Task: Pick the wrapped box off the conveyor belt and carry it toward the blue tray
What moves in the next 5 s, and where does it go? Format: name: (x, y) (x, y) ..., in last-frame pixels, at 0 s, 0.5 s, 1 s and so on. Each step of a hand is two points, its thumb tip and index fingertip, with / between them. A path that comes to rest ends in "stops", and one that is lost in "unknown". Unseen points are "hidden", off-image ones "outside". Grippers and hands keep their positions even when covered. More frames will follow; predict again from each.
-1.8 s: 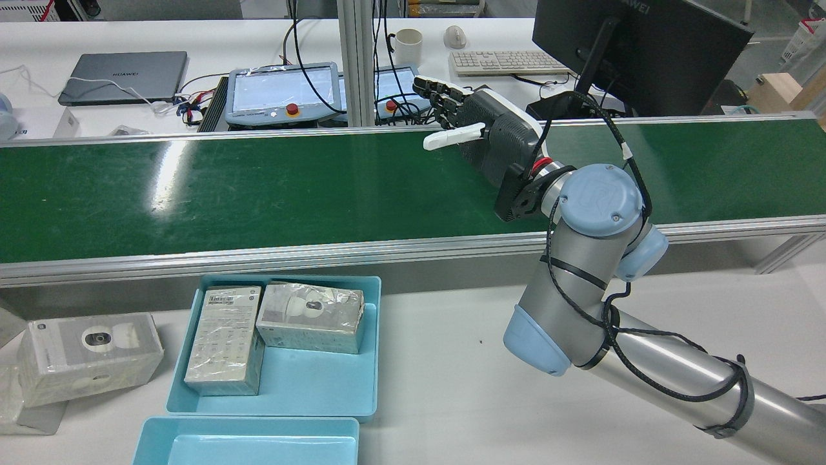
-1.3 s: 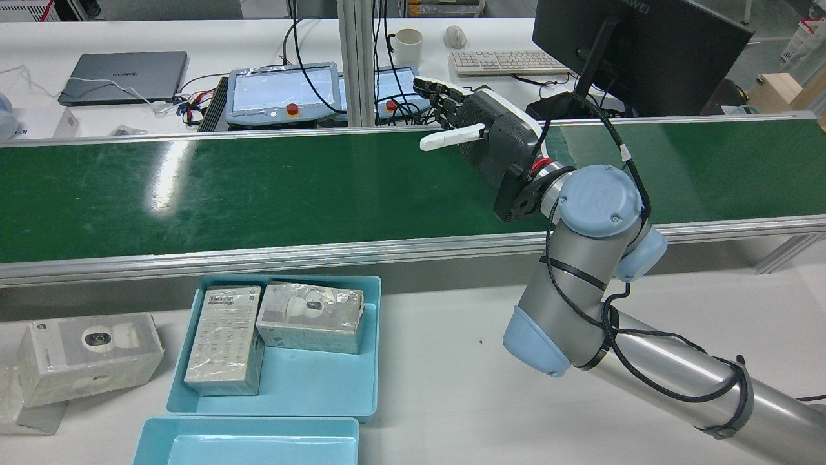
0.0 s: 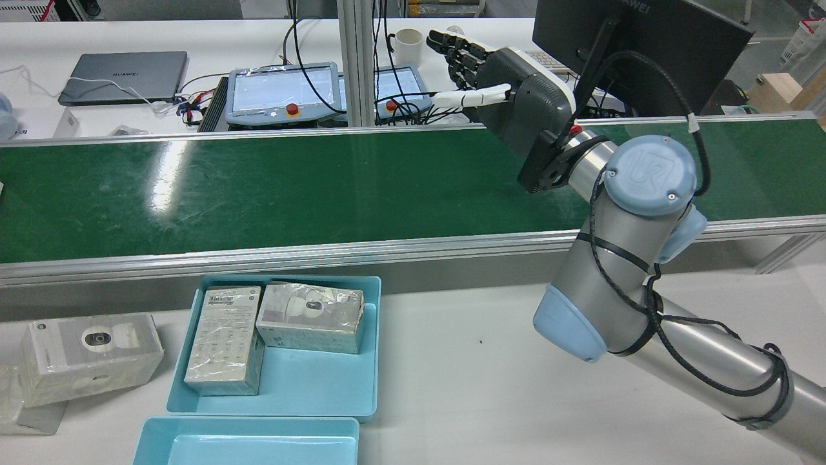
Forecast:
white plastic-wrapped box: hidden (0, 177) (17, 174) (44, 171) (75, 169) (109, 168) (145, 166) (181, 164) (216, 162) (249, 161) (282, 160)
five-fingered robot hand: (435, 99)/(430, 34) (501, 120)/(488, 46) (492, 139)/(477, 68) (453, 142)/(445, 68) (440, 150)/(435, 74) (443, 162)/(439, 88) (444, 171)/(438, 97) (445, 167)/(438, 94) stops

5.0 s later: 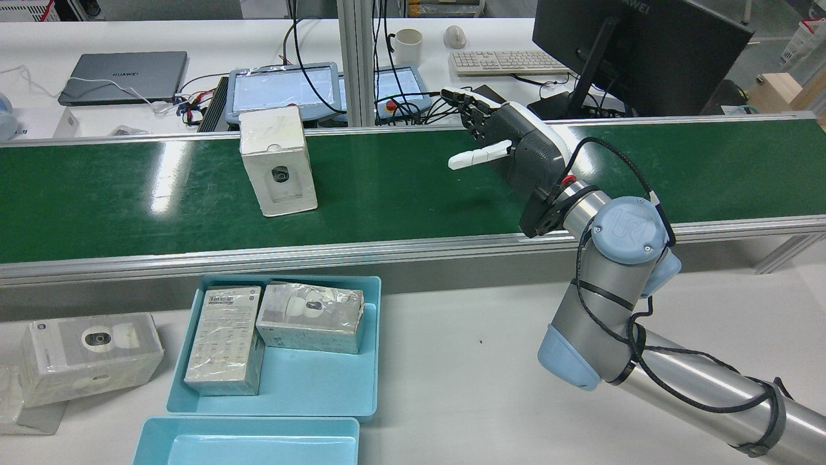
white plastic-wrapped box: (279, 160) (313, 159) (347, 158) (380, 157) (413, 156) (425, 151) (410, 143) (363, 152) (288, 200) (242, 250) (184, 246)
five-fingered robot hand: (450, 163)/(443, 90) (450, 169)/(441, 95) (450, 175)/(440, 100) (449, 177)/(437, 105) (447, 179)/(434, 111) (435, 179)/(423, 111) (413, 177)/(401, 106) (365, 191)/(351, 115) (298, 241)/(276, 159) (262, 292)/(228, 207) (213, 272)/(169, 201)

